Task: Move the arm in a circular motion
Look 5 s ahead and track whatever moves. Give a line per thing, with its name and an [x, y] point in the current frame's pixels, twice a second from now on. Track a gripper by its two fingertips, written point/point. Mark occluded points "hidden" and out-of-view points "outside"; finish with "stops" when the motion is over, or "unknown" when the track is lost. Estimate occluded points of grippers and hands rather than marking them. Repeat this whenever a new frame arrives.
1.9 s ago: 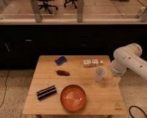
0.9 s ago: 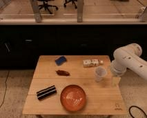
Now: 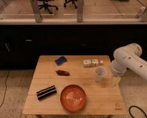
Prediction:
robot's right gripper: [114, 85]/[109, 68] [110, 84]/[106, 67] [107, 83]/[103, 67] [101, 83]/[96, 67] [101, 83]/[96, 67] [101, 83]/[96, 67] [100, 82]/[95, 66] [100, 81]/[94, 65] [100, 81]/[95, 65] [100, 80]/[95, 65] [102, 80]/[97, 64]

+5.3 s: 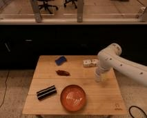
robot's right gripper: [103, 79]/[98, 64] [106, 79]/[101, 64] [103, 78]/[97, 63] [103, 79]/[97, 63] [103, 78]/[97, 63] [102, 77]/[96, 62] [102, 77]/[96, 62] [101, 76]/[95, 61] [98, 76]/[92, 61] [95, 76]/[89, 61] [93, 76]/[87, 62]

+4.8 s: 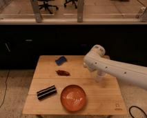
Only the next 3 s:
robot's right gripper: [94, 76]/[87, 61] [92, 77]/[85, 62] [91, 77]/[85, 62] [92, 76]/[86, 61] [90, 77]/[84, 62] [90, 75]/[84, 60] [90, 75]/[84, 60]

